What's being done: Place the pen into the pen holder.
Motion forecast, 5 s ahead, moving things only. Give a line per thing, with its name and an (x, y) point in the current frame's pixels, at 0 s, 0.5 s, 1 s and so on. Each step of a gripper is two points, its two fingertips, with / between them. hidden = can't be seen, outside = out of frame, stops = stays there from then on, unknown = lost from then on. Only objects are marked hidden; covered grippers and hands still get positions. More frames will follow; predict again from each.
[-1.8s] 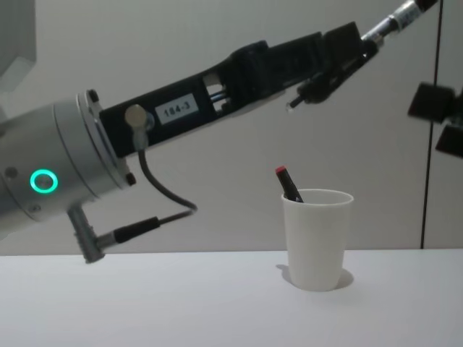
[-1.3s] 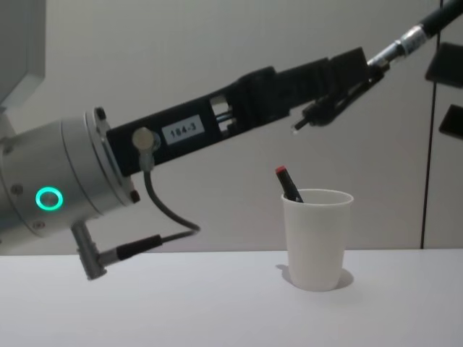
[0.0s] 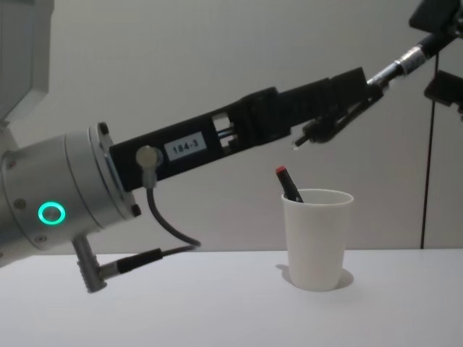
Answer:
black and silver pen: (394, 73) (394, 73) (394, 73) (394, 74) (396, 78) (415, 95) (422, 101) (425, 102) (439, 104) (434, 93) (414, 74)
left gripper: (363, 83)/(355, 87) (363, 83)/(355, 87) (363, 83)/(355, 87) (363, 83)/(355, 87) (363, 83)/(355, 88) (364, 83)/(354, 88) (376, 79)/(335, 95) (389, 73)/(305, 106) (392, 72)/(297, 109) stops
right gripper: (417, 16)/(430, 86) (409, 9)/(425, 83) (409, 4)/(425, 81) (410, 15)/(423, 70) (418, 33)/(426, 54) (418, 35)/(425, 55) (419, 35)/(424, 55) (421, 37)/(425, 56) (434, 46)/(440, 61) (428, 43)/(435, 53) (407, 29)/(415, 34)

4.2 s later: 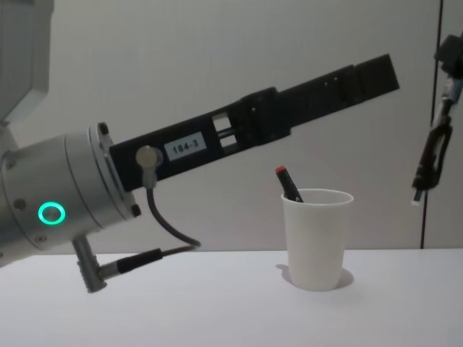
black and silver pen: (446, 105) (426, 85) (407, 66) (365, 84) (340, 114) (326, 144) (313, 200) (306, 228) stops
left gripper: (392, 72)/(297, 109) (392, 72)/(297, 109) (392, 72)/(297, 109) (392, 72)/(297, 109) (392, 72)/(297, 109) (392, 72)/(297, 109) (392, 72)/(297, 109) (392, 72)/(297, 109) (392, 73)/(297, 109) (392, 73)/(297, 109) (371, 114)/(289, 131)
right gripper: (441, 51)/(447, 64) (420, 37)/(427, 45) (399, 24)/(407, 27) (355, 47)/(364, 48) (329, 83)/(337, 82) (312, 117)/(322, 114) (298, 128)/(320, 120) (291, 136)/(327, 121) (303, 131)/(345, 115) (325, 119)/(369, 106) (343, 140)/(394, 128)

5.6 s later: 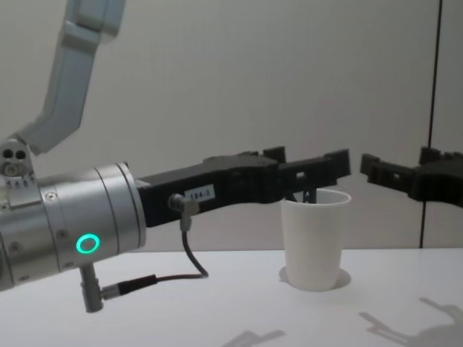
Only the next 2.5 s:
left gripper: (345, 163)/(279, 157) (309, 177)/(243, 164) (273, 186)/(206, 166) (240, 182)/(172, 158) (233, 180)/(164, 156) (231, 180)/(162, 155)
right gripper: (365, 164)/(425, 155) (385, 182)/(448, 172) (399, 192)/(462, 182) stops

